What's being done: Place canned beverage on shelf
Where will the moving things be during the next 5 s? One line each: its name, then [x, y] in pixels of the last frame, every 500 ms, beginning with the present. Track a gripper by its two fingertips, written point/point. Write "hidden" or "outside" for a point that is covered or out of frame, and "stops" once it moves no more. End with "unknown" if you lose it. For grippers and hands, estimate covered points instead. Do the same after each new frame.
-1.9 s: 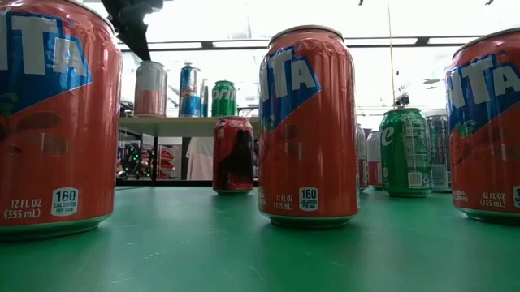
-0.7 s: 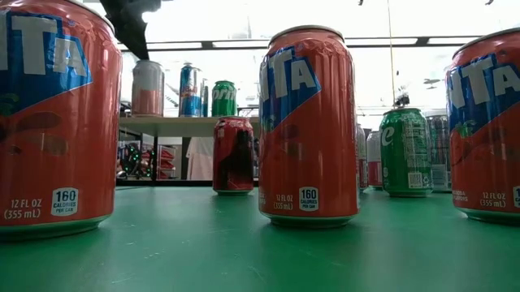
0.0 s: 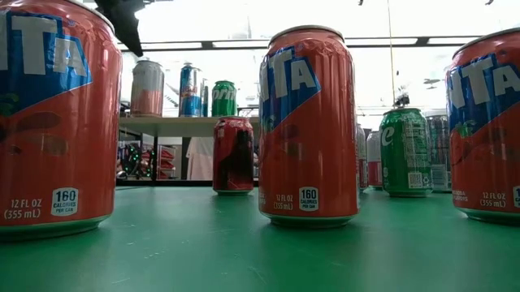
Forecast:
robot's left gripper: [142, 56]/[142, 56] [140, 65]/[140, 65] [140, 67]/[140, 67] [154, 61]/[154, 61] [152, 67]/[152, 67] [150, 65]/[150, 65] [151, 65]/[151, 65] [155, 44]/[155, 44] [156, 43]/[156, 43] [161, 51]/[161, 51] [155, 63]/[155, 63]
robot's right gripper: outside outside outside outside outside outside outside [276, 6]/[276, 7] [215, 21]/[216, 21] [199, 32]/[200, 32] [188, 36]/[188, 36]

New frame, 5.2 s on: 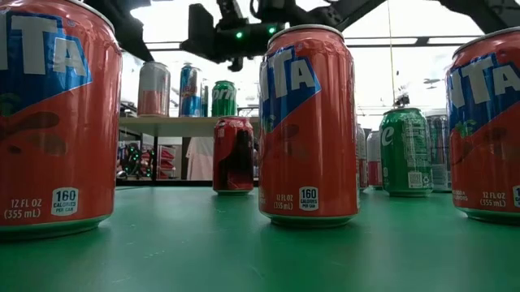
robot's left gripper: [154, 64]/[154, 64] [153, 65]/[153, 65] [153, 64]/[153, 64] [155, 62]/[155, 62] [153, 44]/[153, 44] [161, 28]/[161, 28] [154, 34]/[154, 34] [149, 50]/[149, 50] [148, 61]/[148, 61] [147, 62]/[147, 62] [145, 48]/[145, 48]
robot's right gripper: [181, 45]/[182, 45] [160, 65]/[160, 65] [161, 75]/[161, 75] [165, 76]/[165, 76] [181, 64]/[181, 64] [206, 27]/[207, 27] [242, 24]/[242, 24] [249, 28]/[249, 28] [250, 34]/[250, 34] stops

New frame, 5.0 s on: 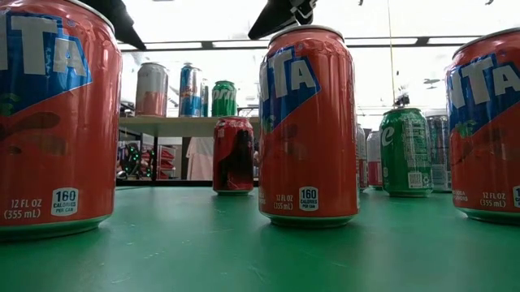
robot's left gripper: [145, 48]/[145, 48] [145, 55]/[145, 55] [146, 61]/[146, 61] [148, 64]/[148, 64] [148, 62]/[148, 62] [147, 58]/[147, 58] [153, 33]/[153, 33] [170, 5]/[170, 5] [175, 0]/[175, 0] outside outside
robot's right gripper: [252, 37]/[253, 37] [253, 37]/[253, 37] [253, 37]/[253, 37] [253, 37]/[253, 38] [253, 37]/[253, 37] [253, 38]/[253, 38] [253, 37]/[253, 38] [249, 17]/[249, 18] [291, 37]/[291, 37] [401, 59]/[401, 59] [412, 69]/[412, 69]

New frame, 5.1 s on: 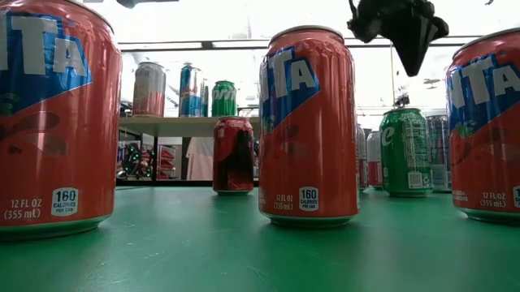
green Sprite can: [405, 152] [405, 152] [405, 152] [406, 152] [408, 152] [369, 101] [303, 50] [273, 41] [267, 39] [261, 35] [242, 23]
robot's left gripper: outside outside outside outside outside outside [209, 16]/[208, 13] [233, 39]/[233, 31] [247, 51]/[250, 43] stops
robot's right gripper: [415, 74]/[416, 74] [399, 84]/[406, 85] [393, 100]/[415, 102] [395, 114]/[418, 113] [407, 156]/[427, 152] [373, 110]/[387, 113] [294, 41]/[300, 52] [272, 42]/[276, 50] [265, 33]/[269, 45] [261, 30]/[265, 42] [259, 17]/[266, 35]

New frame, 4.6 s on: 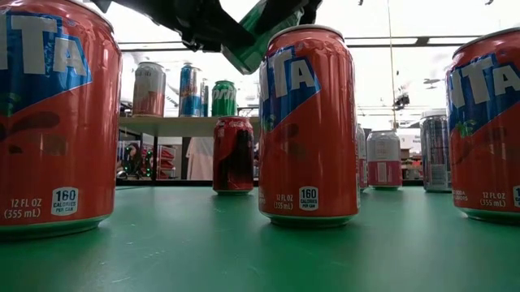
green Sprite can: [260, 34] [238, 20] [216, 6] [209, 0] [212, 0] [220, 2] [234, 28] [233, 67] [224, 79] [217, 89] [218, 90]
robot's left gripper: [248, 50]/[252, 43] [244, 43]/[250, 33] [213, 2]/outside outside outside outside outside outside outside stops
robot's right gripper: [261, 30]/[265, 42] [259, 3]/[267, 23] outside outside outside outside [231, 13]/[247, 27] [219, 64]/[233, 74] [201, 79]/[217, 85] [204, 86]/[222, 92] [207, 78]/[227, 85]

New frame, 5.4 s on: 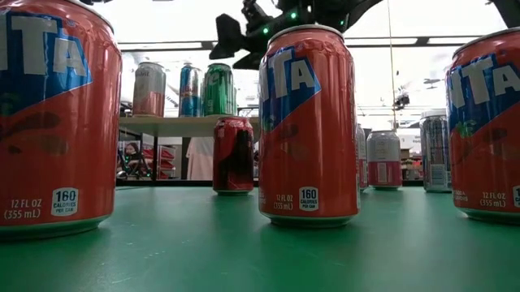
robot's right gripper: [210, 56]/[231, 65] [209, 52]/[223, 58] [220, 81]/[221, 81] [230, 86]/[230, 86] [230, 87]/[230, 87] [232, 86]/[232, 86] [230, 85]/[230, 85] [229, 89]/[229, 89] [227, 88]/[227, 88] [225, 53]/[225, 53] [221, 44]/[221, 44]

